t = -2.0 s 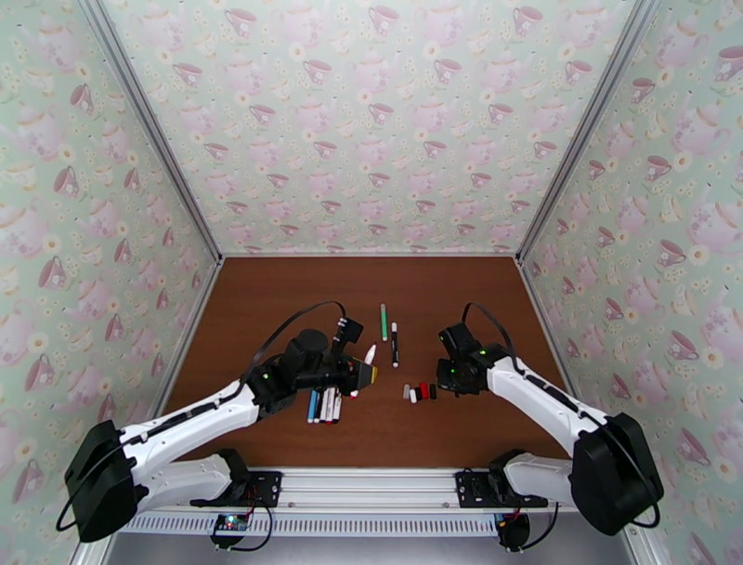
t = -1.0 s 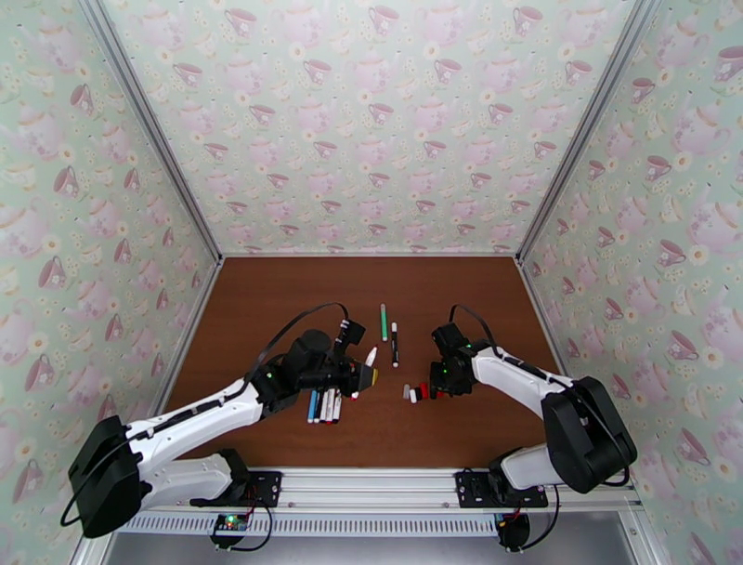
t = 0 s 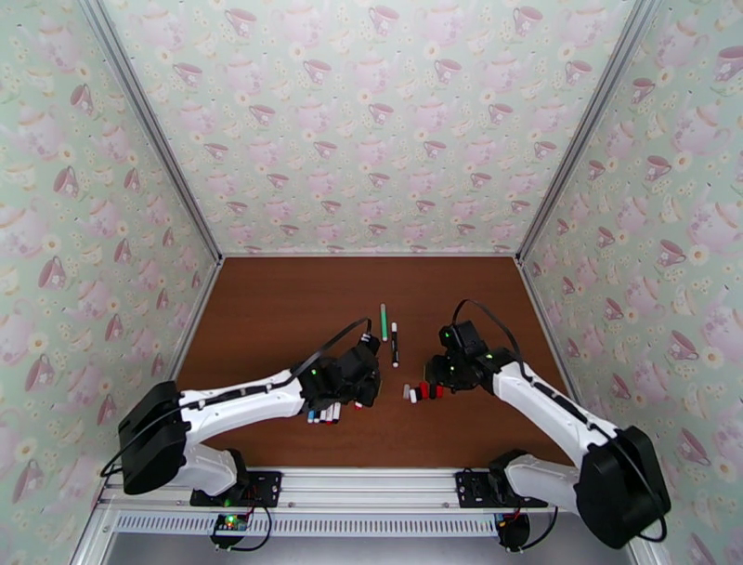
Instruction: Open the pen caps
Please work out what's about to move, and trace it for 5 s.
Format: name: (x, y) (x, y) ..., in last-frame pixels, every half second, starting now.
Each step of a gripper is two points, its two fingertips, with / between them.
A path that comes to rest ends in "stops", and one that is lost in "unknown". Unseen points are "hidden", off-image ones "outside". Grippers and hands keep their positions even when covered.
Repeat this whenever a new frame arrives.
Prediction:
white marker with red end: (363, 385) (360, 400) (363, 406) (364, 408) (354, 402) (348, 400) stops
left gripper: (378, 387)/(374, 385) (371, 398)/(368, 393) (371, 402)/(368, 396) (372, 404)/(370, 398) (365, 398)/(362, 393) (359, 396)/(356, 391) (361, 393)/(354, 389) (363, 395)/(354, 390) (362, 395)/(353, 391) (366, 375)/(353, 369) (378, 366)/(358, 361)
right gripper: (424, 373)/(433, 375) (412, 369)/(424, 372) (407, 367)/(420, 371) (405, 368)/(418, 372) (403, 369)/(416, 372) (403, 370)/(416, 372) (403, 370)/(416, 372) (403, 370)/(416, 372) (403, 370)/(416, 372) (407, 366)/(420, 369) (407, 343)/(419, 346)

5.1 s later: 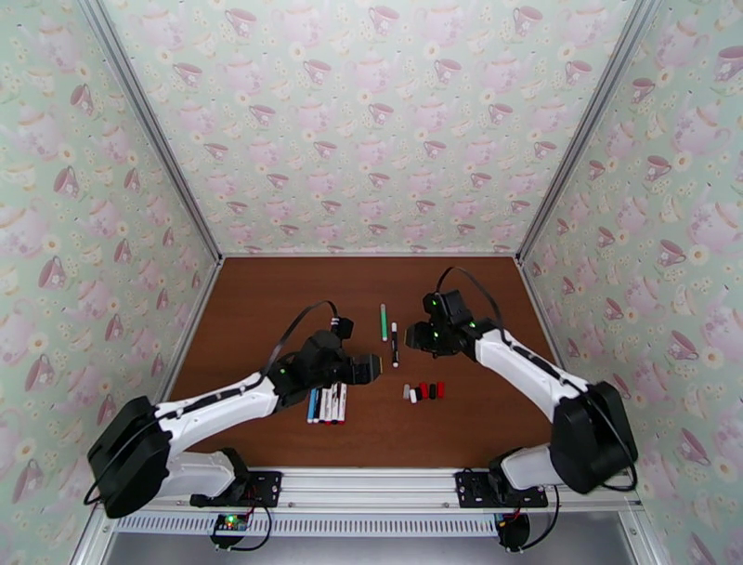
black marker: (395, 345) (395, 345) (394, 345) (394, 345) (395, 345) (399, 337) (388, 352) (380, 362) (379, 365) (381, 366) (387, 368)
left gripper: (381, 365)/(359, 360) (373, 361)/(342, 356) (372, 364)/(339, 357) (370, 366)/(338, 358) (370, 367)/(338, 359) (375, 366)/(344, 360) (384, 367)/(356, 361) (389, 368)/(366, 362) (389, 369)/(372, 365) (392, 370)/(383, 368) (398, 372)/(391, 370)
right gripper: (406, 337)/(418, 341) (394, 323)/(404, 326) (389, 323)/(399, 324) (388, 323)/(397, 324) (388, 323)/(394, 323) (395, 310)/(399, 313) (385, 322)/(389, 325) (379, 330)/(384, 334) (380, 334)/(385, 338) (383, 333)/(388, 336) (389, 333)/(394, 337)

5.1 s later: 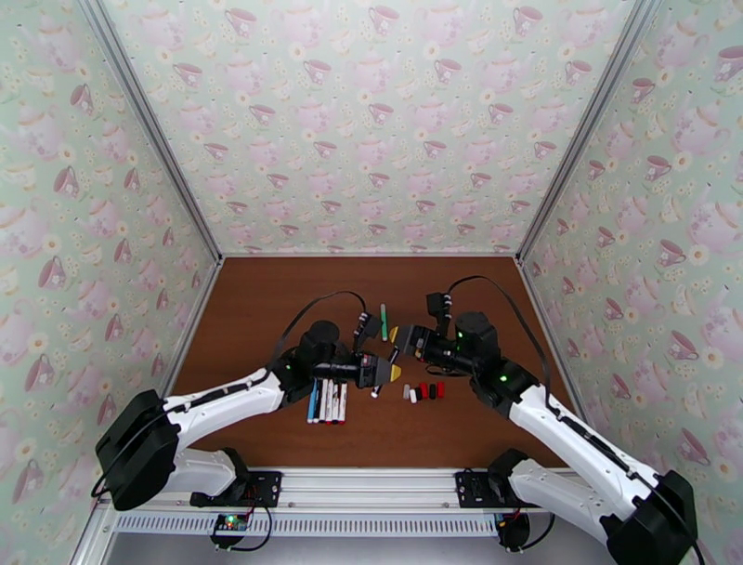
right gripper: (390, 334)/(396, 337) (389, 333)/(395, 336) (391, 333)/(397, 336) (396, 330)/(402, 333) (403, 323)/(409, 328) (420, 345)/(425, 349) (438, 366)/(442, 370) (440, 372)/(445, 375) (443, 378)/(447, 380) stops

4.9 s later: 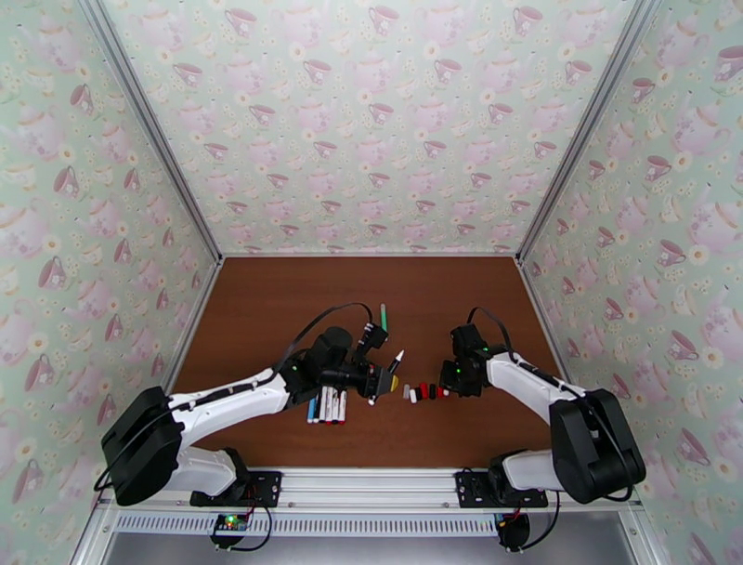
black marker: (387, 378) (385, 378) (372, 380) (361, 384) (359, 389) (358, 394) (359, 401) (365, 401) (363, 401) stops
left gripper: (396, 384)/(390, 381) (396, 384)/(390, 381) (383, 385)/(378, 382) (373, 389)/(369, 386) (369, 398)/(366, 393) (366, 406)/(363, 400) (367, 406)/(365, 400) (375, 406)/(368, 400) (376, 406)/(368, 399) (378, 404)/(367, 398) (378, 399)/(366, 394)
right gripper: (441, 383)/(449, 385) (439, 378)/(449, 380) (428, 362)/(445, 369) (414, 352)/(439, 363) (410, 355)/(437, 367) stops

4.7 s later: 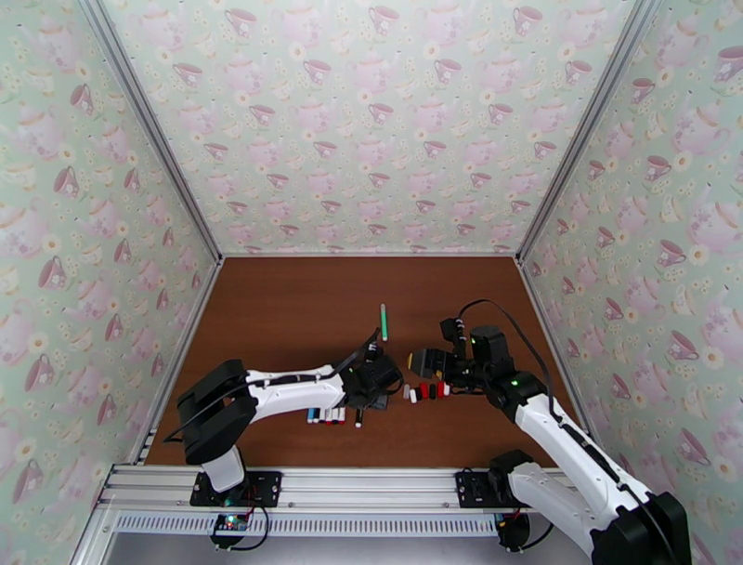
green marker: (383, 323) (383, 323) (383, 323) (383, 323) (383, 323) (383, 323) (383, 323) (383, 327) (390, 348) (395, 366) (399, 372)
translucent pen cap: (383, 308) (383, 308) (383, 308) hidden hidden hidden hidden hidden hidden (403, 345) hidden
left gripper: (378, 403)/(367, 398) (377, 397)/(365, 391) (377, 390)/(363, 384) (378, 363)/(363, 359) (383, 340)/(368, 337) (390, 327)/(375, 325) (389, 326)/(378, 324) (387, 332)/(381, 330) (391, 355)/(385, 353) (395, 374)/(390, 372) (399, 379)/(393, 377)
right gripper: (409, 360)/(437, 372) (410, 360)/(437, 372) (411, 360)/(438, 372) (412, 358)/(440, 369) (413, 356)/(440, 368) (413, 357)/(440, 368) (413, 357)/(440, 369) (413, 356)/(439, 368) (411, 350)/(436, 364) (408, 345)/(431, 360) (403, 346)/(423, 358)

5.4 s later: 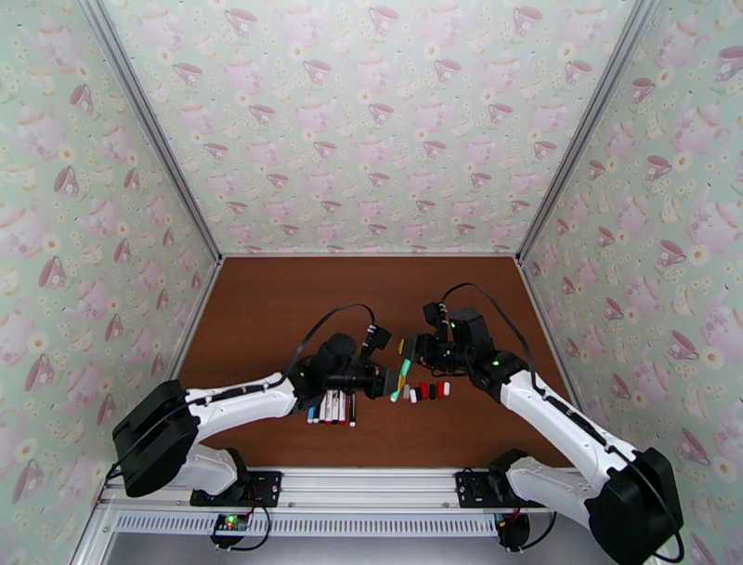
green marker: (402, 377) (402, 376) (399, 372) (396, 370) (394, 372) (392, 376) (390, 382) (384, 375) (376, 371) (372, 371) (370, 370)
left gripper: (402, 384)/(396, 381) (404, 383)/(397, 381) (407, 380)/(400, 378) (408, 379)/(401, 376) (407, 378)/(400, 376) (405, 383)/(399, 380) (404, 390)/(397, 386) (399, 382)/(392, 379) (391, 375)/(384, 373) (387, 375)/(380, 373) (385, 373)/(378, 372)
right gripper: (399, 346)/(417, 356) (400, 346)/(416, 355) (398, 341)/(411, 350) (395, 339)/(405, 346) (393, 341)/(400, 346) (399, 331)/(406, 336) (408, 318)/(415, 323) (424, 344)/(430, 348) (442, 375)/(448, 378) (452, 383)/(456, 386) (454, 385)/(459, 387)

